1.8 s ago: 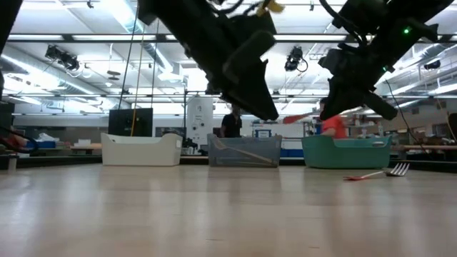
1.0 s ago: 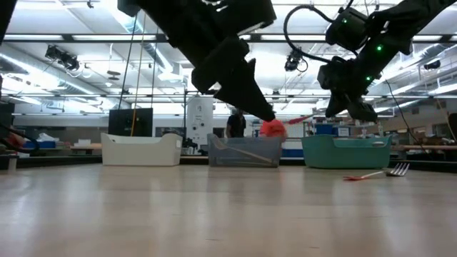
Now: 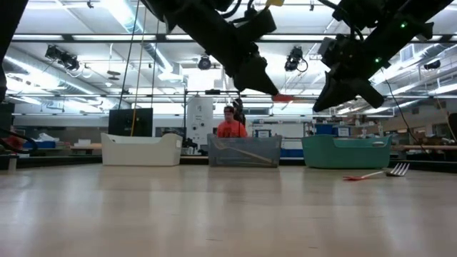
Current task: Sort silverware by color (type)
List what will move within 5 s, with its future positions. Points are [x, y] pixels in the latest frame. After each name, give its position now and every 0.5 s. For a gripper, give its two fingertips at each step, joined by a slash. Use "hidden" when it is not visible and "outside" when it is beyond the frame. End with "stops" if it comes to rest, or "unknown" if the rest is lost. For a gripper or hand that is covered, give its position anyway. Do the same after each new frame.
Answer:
red-handled fork: [301, 100] [306, 93] [306, 93] [302, 100] [301, 104] [306, 97] [309, 91] [310, 92] [319, 96] [330, 112] [336, 120]
robot's left gripper: [272, 88]/[275, 93] [273, 87]/[276, 91] [274, 89]/[274, 90] [271, 94]/[272, 94] [269, 99]/[269, 100] [274, 93]/[274, 93] [278, 86]/[278, 87] [272, 86]/[274, 87] [247, 95]/[248, 97] [228, 113]/[228, 116] [199, 110]/[199, 112]
robot's right gripper: [315, 111]/[315, 111] [309, 105]/[309, 105] [308, 104]/[308, 104] [305, 96]/[304, 90] [297, 98]/[292, 94] [296, 96]/[292, 93] [295, 95]/[293, 93] [298, 96]/[298, 96] [308, 100]/[308, 100] [322, 115]/[321, 115] [328, 124]/[327, 124]

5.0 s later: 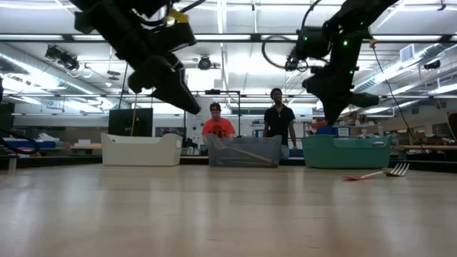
red-handled fork: [377, 173] [377, 173] [377, 173] [377, 173] [377, 173] [377, 173] [377, 173] [377, 173] [379, 173] [369, 160] [352, 136]
robot's left gripper: [199, 110]/[199, 112] [187, 103]/[186, 104] [190, 100]/[189, 101] [190, 100]/[189, 101] [196, 93]/[196, 94] [204, 83]/[204, 83] [199, 86]/[199, 87] [192, 90]/[191, 90] [191, 91]/[190, 91] [189, 94]/[188, 94] [188, 95]/[187, 95]
robot's right gripper: [328, 124]/[327, 124] [332, 138]/[331, 138] [335, 142]/[331, 140] [330, 132]/[325, 129] [321, 124]/[318, 121] [328, 122]/[323, 122] [350, 140]/[342, 139] [383, 172]/[372, 170] [386, 181]/[382, 180] [373, 170]/[373, 170] [350, 136]/[350, 136]

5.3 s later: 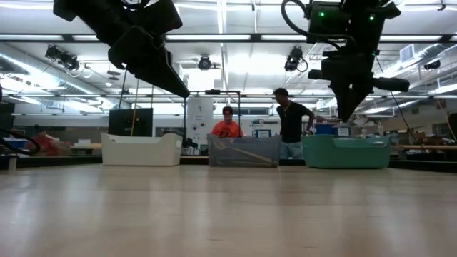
red-handled fork: [343, 120] [341, 123] [337, 122] [332, 112] [332, 113] [333, 123] [338, 133] [342, 142] [343, 146] hidden hidden
robot's left gripper: [188, 95]/[187, 95] [185, 97]/[184, 98] [182, 99]/[181, 99] [193, 87]/[192, 87] [193, 87]/[192, 87] [193, 87]/[192, 87] [189, 92]/[188, 91] [188, 92]/[187, 92] [188, 93]/[187, 93] [190, 82]/[188, 81] [168, 67]/[167, 65]
robot's right gripper: [343, 122]/[343, 122] [340, 124]/[340, 124] [334, 122]/[334, 122] [327, 111]/[327, 111] [328, 109]/[328, 109] [331, 122]/[331, 122] [337, 134]/[337, 134] [344, 144]/[344, 144] [341, 152]/[340, 152] [343, 151]/[338, 150] [316, 114]/[313, 112]

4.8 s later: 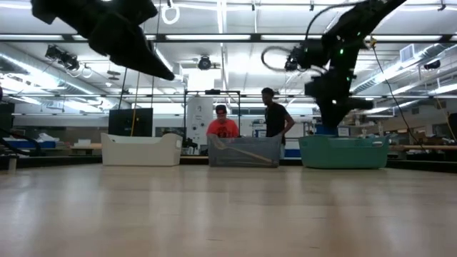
robot's left gripper: [175, 79]/[173, 78] [161, 71]/[160, 69] [147, 67]/[146, 64] [140, 58]/[140, 55] [134, 50]/[133, 45] [129, 59]/[127, 54] [128, 73]/[128, 72] [127, 78]/[127, 77] stops
robot's right gripper: [330, 134]/[325, 131] [309, 87]/[308, 87] [304, 54]/[304, 55] [310, 43]/[310, 45] [316, 34]/[316, 36] [329, 37]/[329, 37] [349, 55]/[349, 55] [353, 65]/[353, 65] stops

